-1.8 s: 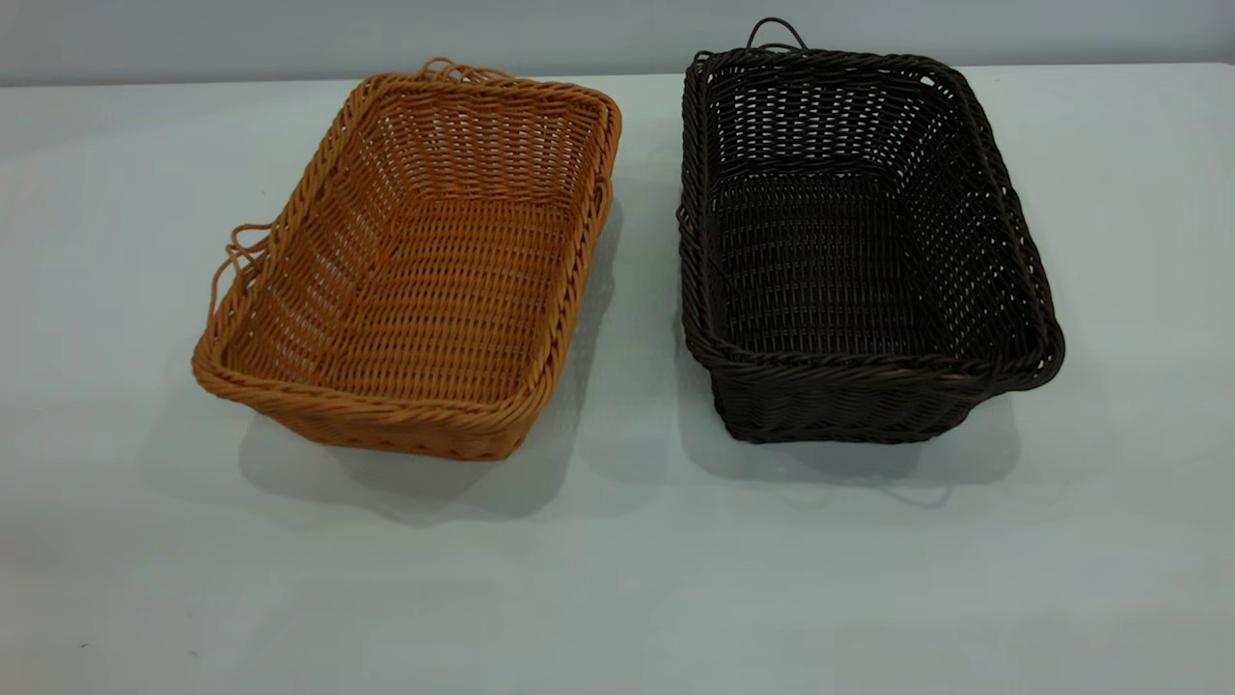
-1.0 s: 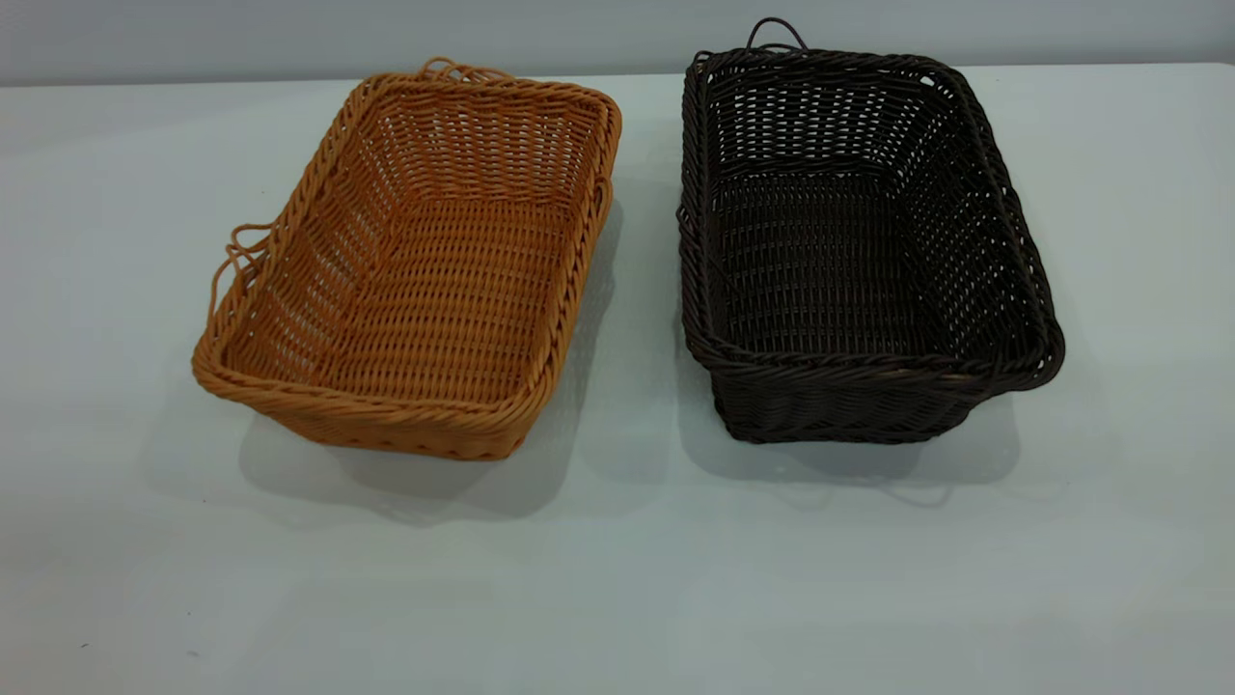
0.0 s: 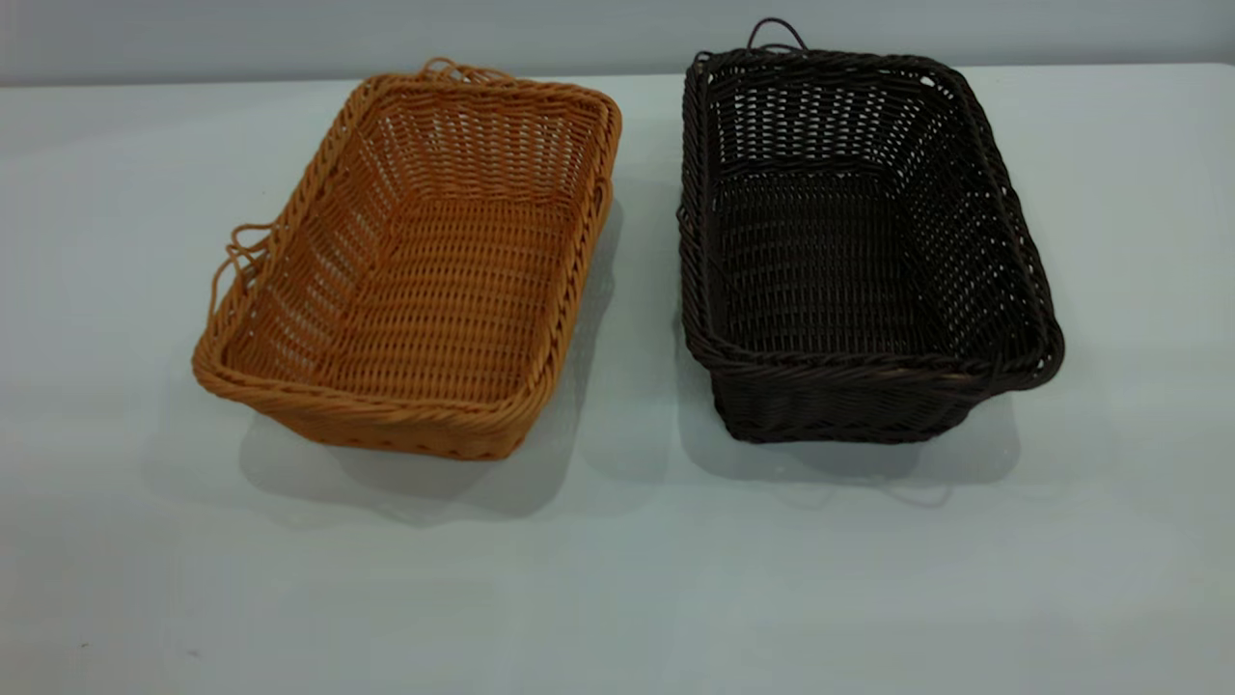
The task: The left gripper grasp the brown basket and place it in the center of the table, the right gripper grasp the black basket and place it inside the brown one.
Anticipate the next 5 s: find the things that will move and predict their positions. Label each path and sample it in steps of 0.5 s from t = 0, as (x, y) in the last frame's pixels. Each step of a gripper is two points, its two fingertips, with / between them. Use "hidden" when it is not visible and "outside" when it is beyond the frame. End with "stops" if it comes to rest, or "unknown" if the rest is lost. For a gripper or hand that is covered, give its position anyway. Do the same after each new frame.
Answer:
brown wicker basket: (425, 268) (425, 268) (425, 268) (425, 268) (425, 268) (425, 268) (425, 268) (429, 269) (434, 270) (450, 301) (491, 347)
black wicker basket: (855, 249) (855, 249) (855, 249) (855, 249) (855, 249) (855, 249) (855, 249) (841, 246) (825, 243) (837, 134) (885, 20)
robot's left gripper: outside outside outside outside outside outside (160, 134)/(232, 128) (282, 215)/(345, 216) (320, 256)/(342, 257) (323, 258)/(332, 260) (493, 252)/(494, 262)
robot's right gripper: outside outside (852, 444)/(957, 471) (669, 340)/(736, 444) (754, 347)/(793, 440) (772, 379)/(798, 452) (771, 381)/(794, 451) (773, 380)/(797, 451) (791, 400)/(800, 424) (876, 233)/(884, 245) (999, 44)/(1006, 57)

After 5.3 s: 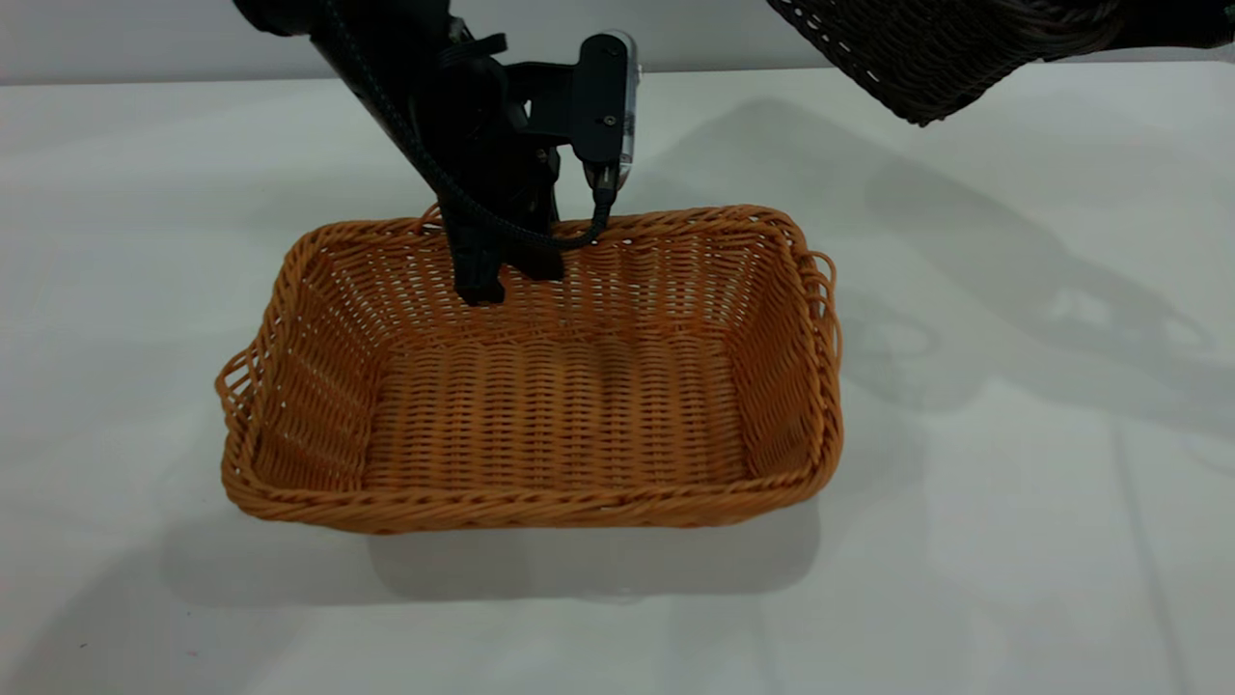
brown wicker basket: (536, 371) (544, 373) (548, 373) (552, 374) (556, 375) (571, 376) (586, 376) stops
black wicker basket: (932, 10) (922, 11) (804, 53) (687, 94) (569, 135) (558, 255) (586, 310) stops
robot's left gripper: (554, 260)/(553, 270) (570, 256)/(567, 270) (589, 204)/(591, 260) outside outside outside outside outside outside outside outside
robot's right gripper: (1037, 27)/(1043, 41) (1031, 16)/(1037, 31) outside outside (825, 201)/(837, 211) (827, 359)/(840, 364) (812, 359)/(869, 376) (861, 79)/(949, 96) outside outside outside

